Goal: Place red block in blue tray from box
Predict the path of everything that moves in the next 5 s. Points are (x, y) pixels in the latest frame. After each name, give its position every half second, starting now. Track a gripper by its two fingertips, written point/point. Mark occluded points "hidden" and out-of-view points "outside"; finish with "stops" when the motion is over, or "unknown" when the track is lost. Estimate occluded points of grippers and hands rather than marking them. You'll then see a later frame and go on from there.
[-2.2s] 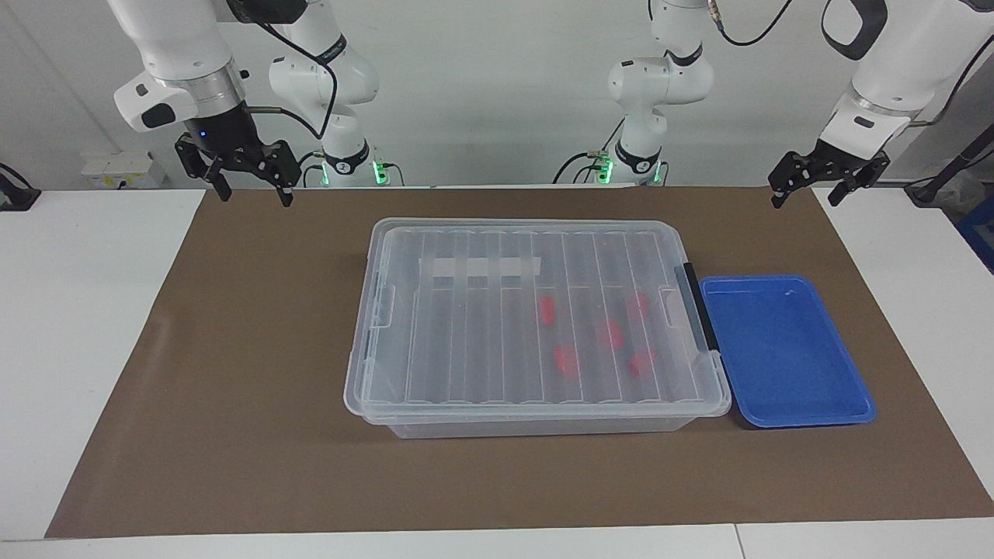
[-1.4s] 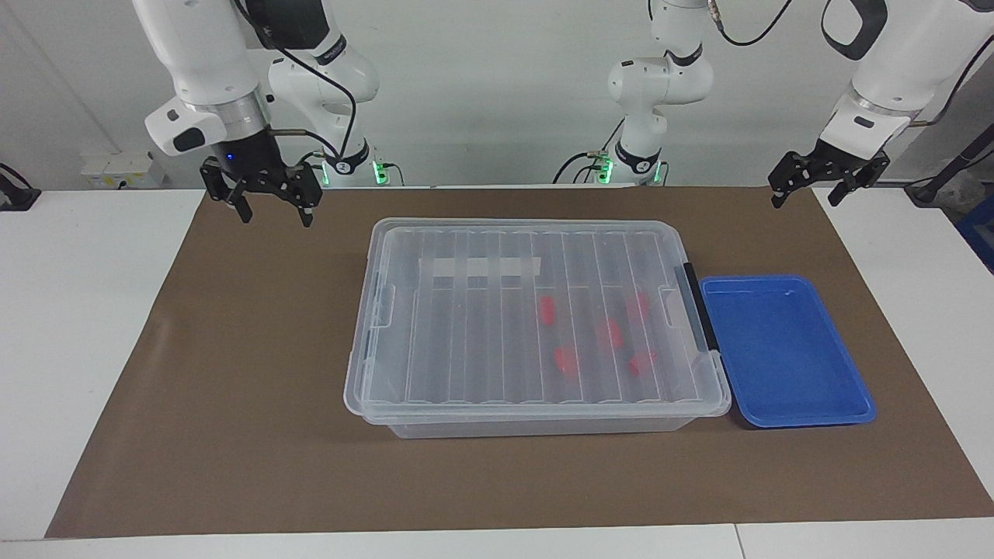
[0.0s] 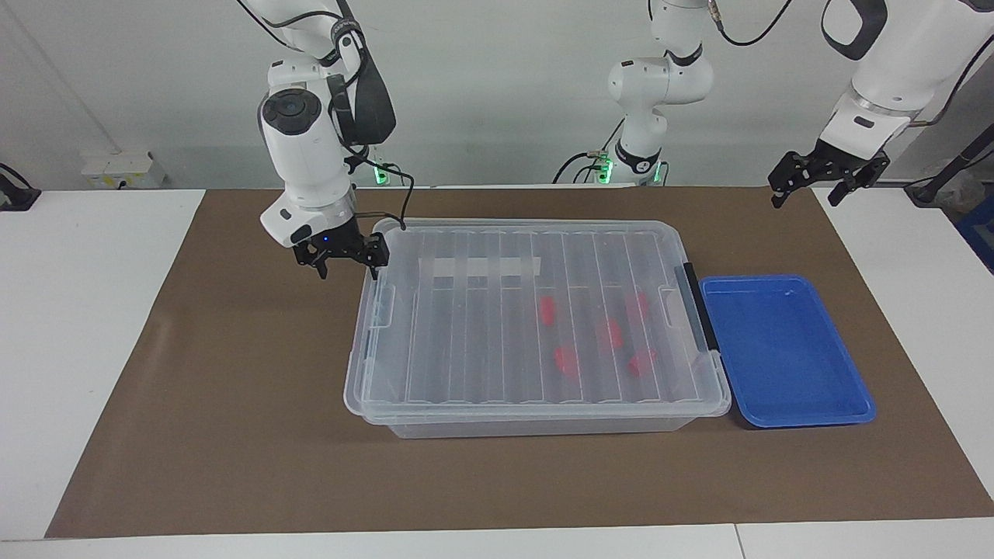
clear plastic box lid: (530, 315) (494, 317) (438, 316) (403, 314) (393, 314) stops
robot's left gripper: (781, 203)/(833, 201) (781, 203)/(833, 201) (781, 203)/(833, 201) (781, 203)/(833, 201) (781, 203)/(833, 201) (781, 203)/(833, 201) (781, 203)/(833, 201) (780, 203)/(832, 201) (739, 216)/(786, 205) (629, 264)/(665, 244) (607, 299)/(640, 281)
robot's right gripper: (326, 275)/(373, 276) (290, 282)/(339, 280) (239, 287)/(290, 280) (208, 287)/(260, 277) (199, 288)/(251, 276) (214, 271)/(268, 266) (235, 229)/(290, 235) (229, 203)/(285, 212) (233, 208)/(287, 217) stops

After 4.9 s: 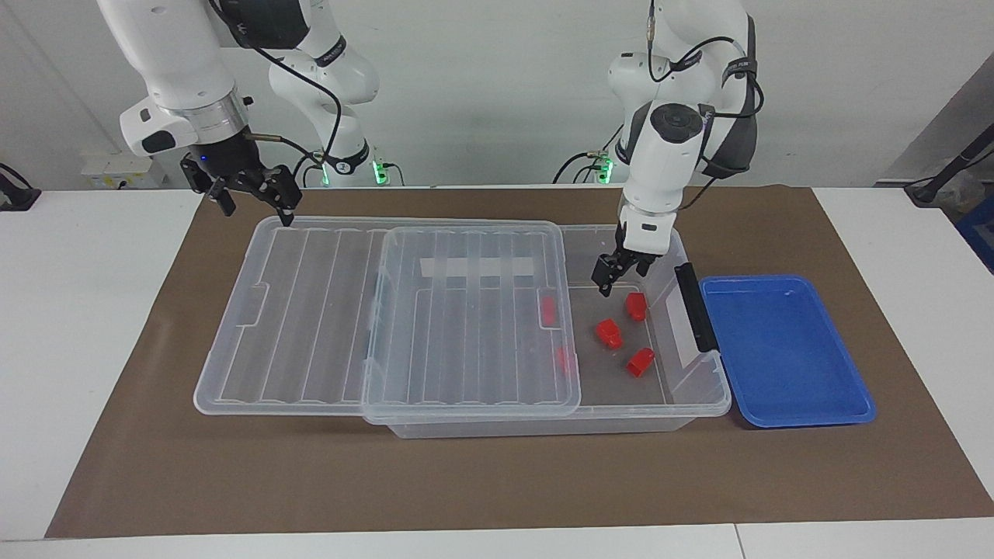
clear plastic box lid: (395, 315) (395, 315) (395, 315) (395, 315) (395, 315) (395, 315) (395, 315) (408, 315) (441, 315) (483, 315) (511, 315)
red block: (609, 334) (609, 334) (614, 334) (631, 319) (687, 291) (772, 299) (803, 315) (781, 333) (783, 337) (780, 340) (775, 342)
robot's left gripper: (607, 293)/(640, 275) (598, 330)/(630, 312) (597, 342)/(622, 329) (613, 328)/(625, 321) (677, 271)/(690, 262) (814, 275)/(830, 272) (778, 315)/(794, 314) (774, 332)/(789, 333) (771, 337)/(787, 338) (768, 339)/(783, 339) (764, 341)/(779, 341)
robot's right gripper: (233, 212)/(287, 222) (233, 212)/(287, 222) (234, 211)/(288, 221) (233, 211)/(288, 220) (223, 221)/(273, 228) (211, 268)/(222, 269) (217, 290)/(217, 290) (230, 300)/(231, 300) (269, 302)/(270, 302) (311, 300)/(312, 300) (339, 296)/(340, 296)

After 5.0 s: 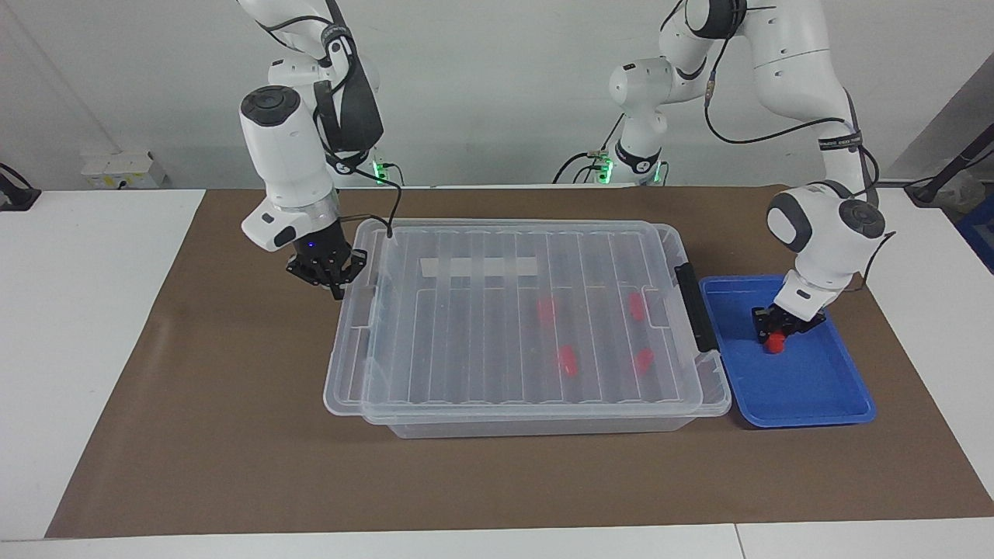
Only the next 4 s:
robot's left gripper: (764, 341)/(779, 341) (764, 341)/(779, 341) (749, 339)/(787, 339) (764, 320)/(808, 321) (801, 238)/(853, 240) (795, 221)/(848, 224) (765, 221)/(818, 226) (752, 203)/(805, 210) (754, 204)/(807, 211)
robot's right gripper: (339, 296)/(340, 296) (351, 294)/(352, 294) (357, 293)/(357, 293) (342, 286)/(343, 286) (285, 257)/(314, 260) (244, 208)/(300, 214) stops

